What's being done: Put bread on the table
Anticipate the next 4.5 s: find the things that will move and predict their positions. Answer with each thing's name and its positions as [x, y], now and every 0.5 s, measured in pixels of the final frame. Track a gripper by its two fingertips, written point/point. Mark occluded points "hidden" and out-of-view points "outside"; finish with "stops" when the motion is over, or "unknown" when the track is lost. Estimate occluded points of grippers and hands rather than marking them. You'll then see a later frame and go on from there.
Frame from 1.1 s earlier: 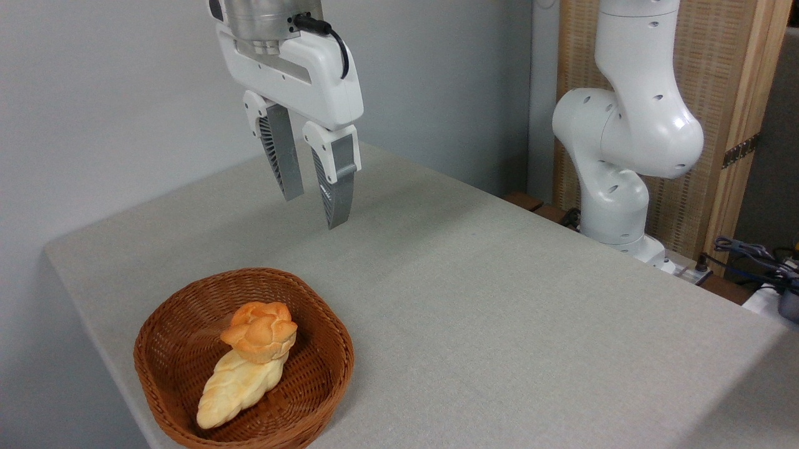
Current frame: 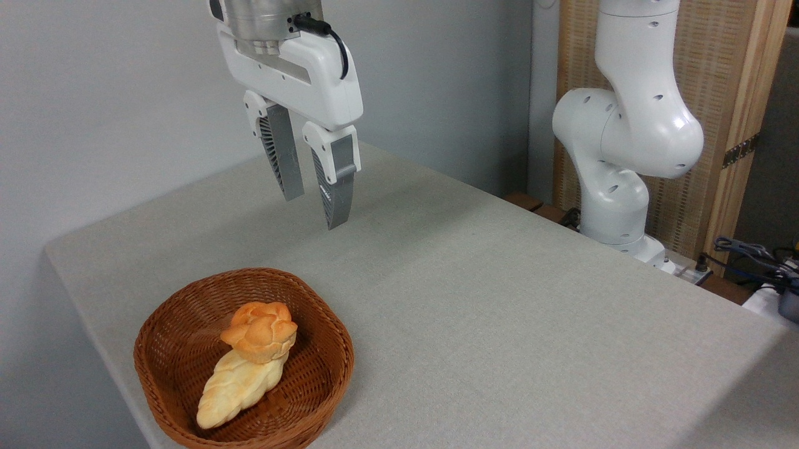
round orange bread roll: [260, 332] [260, 332] [260, 333] [261, 330] [264, 303] [266, 276] [279, 267] [309, 284] [339, 302] [357, 313]
robot gripper: [292, 198]/[333, 227] [251, 229]/[288, 262] [245, 282]/[276, 315] [260, 313]/[285, 338] [261, 285]/[284, 309] [263, 258]/[284, 280] [268, 238]/[289, 259] [280, 227]/[303, 253] [291, 216]/[316, 246] [298, 210]/[325, 242]

